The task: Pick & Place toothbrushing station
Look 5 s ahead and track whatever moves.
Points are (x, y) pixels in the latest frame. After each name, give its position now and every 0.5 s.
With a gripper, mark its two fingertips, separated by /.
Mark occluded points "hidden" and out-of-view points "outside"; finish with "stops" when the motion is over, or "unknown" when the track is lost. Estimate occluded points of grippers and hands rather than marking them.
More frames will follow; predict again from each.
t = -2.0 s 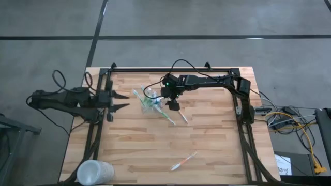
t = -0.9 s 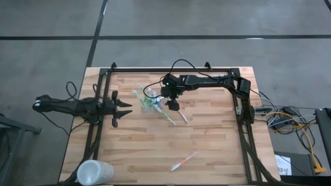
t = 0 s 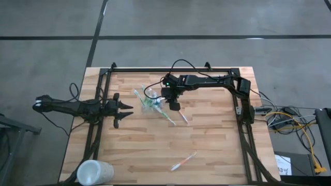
clear toothbrush holder with toiletries: (152, 102) (157, 100) (161, 99) (166, 100) (170, 100) (176, 102) (185, 104) stops
green and white toothbrush: (165, 115) (166, 115) (168, 116) (171, 118) (173, 119) (176, 121) (181, 121) stops
pink and white toothbrush: (180, 113) (181, 112) (182, 111) (184, 112) (187, 113) (192, 115) (195, 117) stops
robot's right gripper: (165, 103)/(165, 100) (167, 103)/(167, 103) (174, 105)/(174, 105) (178, 106)/(178, 106) (182, 107)/(182, 107) (189, 110)/(189, 110) (198, 112)/(198, 112) (197, 112)/(198, 111) (197, 114)/(197, 113) (197, 115)/(197, 111) (197, 118)/(198, 113)

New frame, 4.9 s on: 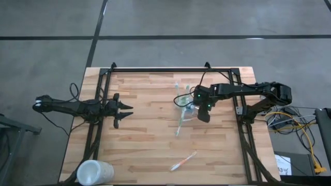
robot's right gripper: (197, 118)/(198, 113) (196, 117)/(196, 112) (194, 113)/(194, 108) (191, 105)/(192, 100) (192, 108)/(193, 104) (194, 120)/(194, 116) (191, 130)/(192, 127) (182, 135)/(184, 132) (176, 140)/(179, 137) (178, 140)/(182, 137) (176, 137)/(180, 135)

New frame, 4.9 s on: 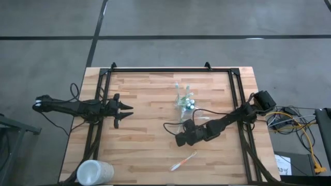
green and white toothbrush: (180, 122) (180, 122) (180, 122) (180, 122) (180, 121) (174, 122) (164, 127) (162, 120) (169, 105) (176, 102) (189, 96)
robot's right gripper: (176, 138)/(180, 136) (173, 138)/(177, 136) (174, 137)/(178, 136) (174, 136)/(177, 135) (176, 135)/(177, 135) (173, 136)/(173, 136) (163, 142)/(163, 142) (158, 138)/(158, 138) (164, 122)/(164, 122) (171, 117)/(171, 117) (183, 112)/(183, 112)

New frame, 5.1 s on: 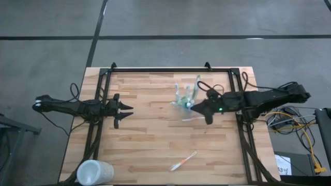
green and white toothbrush: (195, 92) (194, 98) (189, 101) (190, 112) (193, 117) (194, 118) (193, 117) (191, 117) (189, 114) stops
robot's left gripper: (133, 109)/(134, 113) (133, 109)/(134, 113) (133, 109)/(134, 113) (133, 109)/(134, 113) (133, 109)/(134, 113) (133, 106)/(133, 110) (134, 94)/(133, 95) (144, 100)/(145, 103) (167, 105)/(167, 110) (175, 106)/(176, 112) (176, 108)/(176, 114)
robot's right gripper: (189, 109)/(189, 109) (196, 111)/(196, 111) (196, 108)/(196, 108) (197, 119)/(197, 118) (206, 119)/(206, 119) (206, 119)/(206, 119) (205, 118)/(205, 117) (200, 118)/(200, 118) stops

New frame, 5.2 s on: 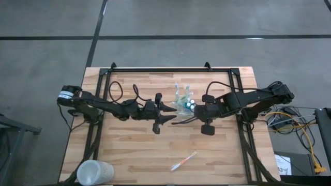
green and white toothbrush: (189, 115) (186, 115) (184, 115) (183, 114) (183, 114) (183, 114) (183, 114) (183, 113) (174, 100) (168, 94) (169, 94)
robot's left gripper: (176, 108)/(176, 114) (176, 109)/(176, 115) (176, 109)/(176, 115) (176, 109)/(176, 111) (176, 110)/(176, 111) (176, 110)/(176, 111) (176, 110)/(176, 111) (176, 110)/(176, 111) (159, 93)/(159, 95) (152, 89)/(152, 90) (152, 89)/(152, 90)
robot's right gripper: (199, 118)/(199, 118) (194, 120)/(194, 119) (193, 119)/(193, 119) (193, 120)/(193, 119) (193, 120)/(193, 119) (193, 121)/(193, 120) (193, 122)/(193, 117) (192, 119)/(192, 114) (198, 97)/(199, 92) (192, 103)/(193, 99) (194, 97)/(195, 93)

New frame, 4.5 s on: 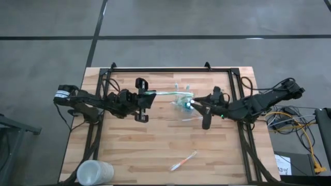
green and white toothbrush: (168, 94) (169, 94) (171, 95) (175, 97) (176, 99) (176, 99) (176, 99) (175, 99) (176, 99) (180, 98) (187, 95)
robot's left gripper: (152, 89)/(152, 90) (152, 89)/(152, 90) (156, 91)/(156, 92) (159, 93)/(159, 95) (160, 96)/(160, 97) (160, 96)/(160, 97) (160, 94)/(160, 97) (166, 91)/(165, 95) (167, 93)/(165, 98) (166, 98)/(164, 105) (168, 106)/(166, 113)
robot's right gripper: (192, 103)/(193, 99) (194, 97)/(195, 93) (193, 99)/(193, 96) (193, 103)/(193, 99) (193, 100)/(193, 96) (193, 98)/(193, 98) (193, 98)/(193, 98) (193, 98)/(193, 97) (193, 98)/(193, 98) (194, 98)/(194, 98) (199, 94)/(199, 94)

